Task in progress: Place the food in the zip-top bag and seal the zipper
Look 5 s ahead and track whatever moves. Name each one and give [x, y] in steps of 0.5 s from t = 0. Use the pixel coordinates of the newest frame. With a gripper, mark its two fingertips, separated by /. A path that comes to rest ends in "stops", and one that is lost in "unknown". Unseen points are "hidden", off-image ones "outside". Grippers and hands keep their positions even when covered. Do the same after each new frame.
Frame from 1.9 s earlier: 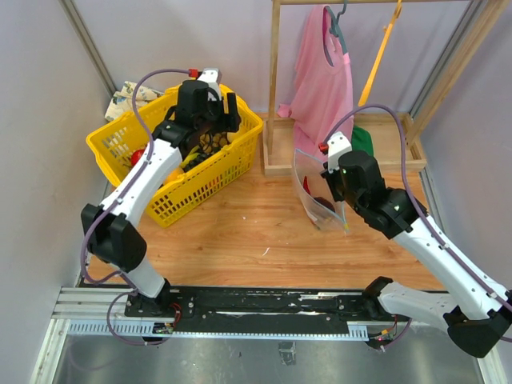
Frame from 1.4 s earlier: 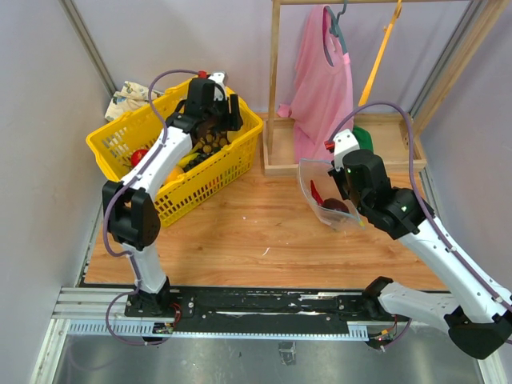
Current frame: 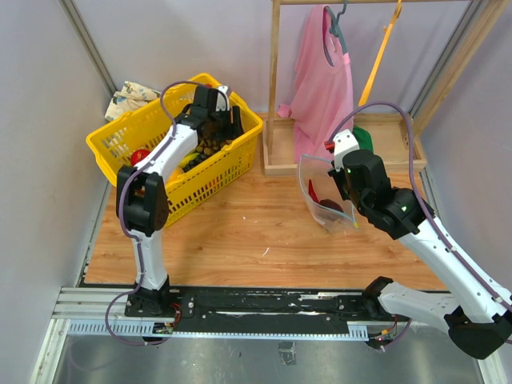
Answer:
yellow lemon: hidden [226, 129] [239, 134] [275, 157] [293, 170] [306, 179] hidden [318, 211] [321, 211] stops
robot's left gripper: [229, 136]/[244, 135] [219, 125]/[235, 125] [229, 133]/[244, 135] [272, 154]/[285, 166] [298, 164]/[309, 179] [306, 174]/[318, 189] [303, 182]/[317, 198] [302, 181]/[317, 198] [277, 159]/[302, 177] [211, 140]/[241, 144] [153, 147]/[181, 139]
robot's right gripper: [344, 175]/[345, 175] [342, 176]/[342, 176] [337, 177]/[338, 177] [332, 177]/[333, 177] [329, 178]/[330, 178] [328, 178]/[329, 178] [328, 178]/[328, 177] [328, 178]/[328, 177] [329, 178]/[330, 178] stops

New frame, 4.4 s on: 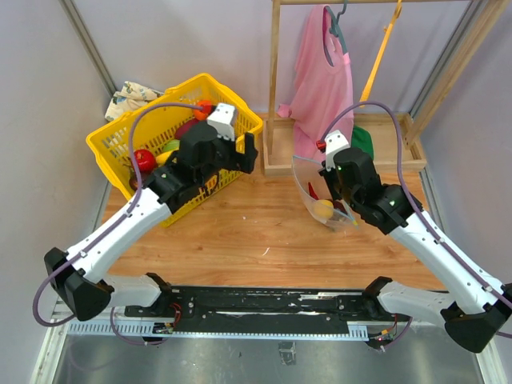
peach with green leaf: hidden [172, 174] [172, 174] [172, 174] [170, 174] [169, 170] [171, 161] [200, 154] [244, 152] [273, 161] [289, 173]
robot's left gripper: [228, 143]/[257, 151] [161, 145]/[189, 138] [156, 165]/[178, 157] [162, 175]/[182, 168] [165, 178]/[184, 170] [158, 165]/[178, 157] [160, 146]/[182, 140] [192, 136]/[212, 136] [243, 139]/[260, 146] [278, 147]/[292, 160] [291, 158]/[307, 170]
robot's right gripper: [332, 178]/[333, 177] [332, 178]/[333, 178] [331, 179]/[332, 179] [331, 179]/[331, 179] [330, 180]/[331, 180] [330, 180]/[331, 180] [328, 181]/[328, 181] [325, 181]/[326, 181] [324, 182]/[324, 181] [321, 183]/[322, 182] [318, 183]/[318, 183]

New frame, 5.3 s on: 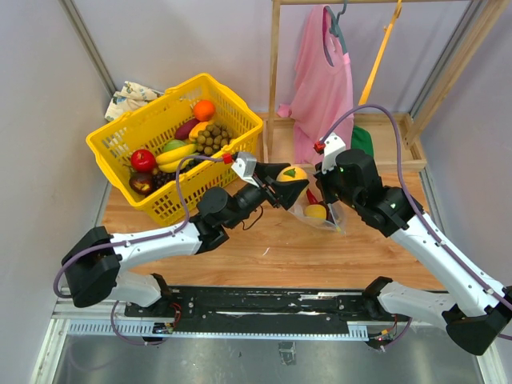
yellow lemon: [315, 214] [314, 214] [313, 214] [312, 214] [307, 212] [305, 216] [300, 217] [301, 216] [305, 213] [304, 217] [305, 218]
peach with green leaf: [292, 179] [296, 187] [300, 192] [302, 190] [301, 192] [298, 196] [294, 198] [297, 195] [302, 193] [298, 196] [298, 198]
robot's left gripper: [292, 166]/[308, 179] [292, 176]/[309, 190] [300, 178]/[317, 193] [297, 177]/[316, 192] [287, 172]/[309, 184] [267, 187]/[287, 192] [281, 204]/[282, 205] [287, 192]/[287, 192] [285, 192]/[286, 192] [259, 168]/[281, 174] [200, 140]/[230, 139]
robot's right gripper: [317, 182]/[318, 182] [317, 183]/[318, 182] [316, 183]/[317, 183] [316, 183]/[316, 182] [316, 183]/[316, 182] [316, 183]/[317, 182] [321, 180]/[321, 180] [340, 176]/[340, 175] [333, 177]/[334, 177] [327, 177]/[327, 177] [326, 178]/[327, 178]

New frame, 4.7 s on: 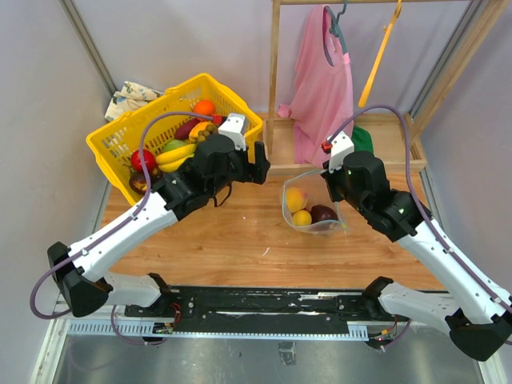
clear zip-top bag: [312, 203] [312, 202] [312, 202] [313, 201] [312, 201] [311, 201] [311, 201] [310, 201] [305, 200] [300, 199] [297, 200]
brown longan bunch: [213, 140] [213, 140] [213, 140] [213, 140] [213, 140] [205, 131] [196, 121] [199, 114] [231, 133] [256, 144] [268, 157]
robot's left gripper: [242, 157]/[269, 162] [180, 136]/[209, 132] [186, 141]/[209, 137] [200, 138]/[219, 134] [211, 140]/[221, 138] [202, 129]/[211, 128] [187, 116]/[197, 116] [184, 107]/[194, 106] [227, 125]/[235, 125] [250, 134]/[257, 133] [269, 152]/[279, 153]
robot's right gripper: [327, 177]/[327, 177] [326, 178]/[326, 178] [325, 178]/[325, 178] [324, 179]/[325, 178] [323, 179]/[324, 178] [323, 179]/[324, 179] [322, 179]/[323, 179] [321, 179]/[322, 178] [316, 177]/[317, 177] [306, 175]/[307, 175] [302, 173]/[302, 173]

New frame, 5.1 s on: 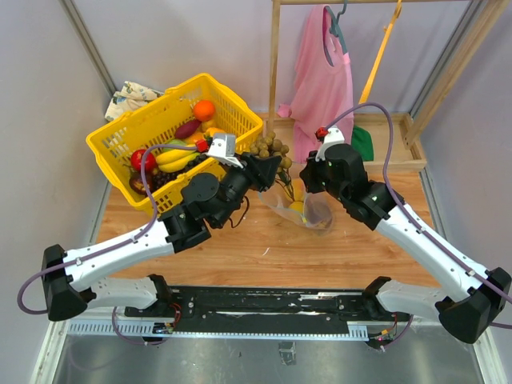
peach with green leaf: [295, 191] [295, 192] [296, 194] hidden hidden [299, 201] [297, 194] [295, 187] [293, 184] hidden hidden
brown longan bunch: [271, 161] [272, 166] [281, 177] [284, 181] [285, 183] [284, 192] [284, 195] [283, 197] [284, 199] [287, 200] [290, 200]
robot's left gripper: [269, 154]/[280, 155] [268, 158]/[277, 160] [276, 169]/[285, 170] [280, 172]/[289, 172] [277, 175]/[285, 175] [278, 185]/[287, 184] [281, 190]/[290, 189] [277, 173]/[285, 171] [275, 171]/[289, 169] [273, 170]/[287, 171] [283, 204]/[294, 209]

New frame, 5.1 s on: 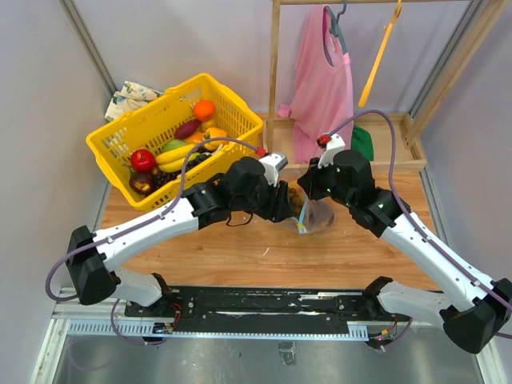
clear zip-top bag: [303, 202] [308, 204] [307, 206] [306, 206] [306, 207] [306, 208] [306, 207] [304, 205] [305, 205] [301, 205] [292, 205]
dark purple round fruit: [320, 214] [326, 218] [323, 222] [322, 222] [321, 222] [321, 221] [326, 215] [326, 214] [326, 214] [319, 217] [298, 227]
robot's left gripper: [283, 208]/[293, 213] [286, 214]/[289, 215] [287, 205]/[289, 206] [283, 201]/[284, 201] [285, 192]/[286, 192] [289, 200]/[290, 200] [296, 207]/[306, 212] [272, 196]/[289, 200] [258, 216]/[271, 217] [274, 215]/[274, 215] [278, 198]/[278, 198]
robot's right gripper: [299, 180]/[300, 180] [299, 180]/[300, 180] [302, 181]/[302, 181] [303, 185]/[303, 185] [298, 184]/[299, 184] [298, 184]/[298, 183] [299, 183]/[300, 182] [304, 180]/[304, 180] [305, 179]/[306, 179] [308, 182]/[308, 182] [316, 178]/[325, 174]

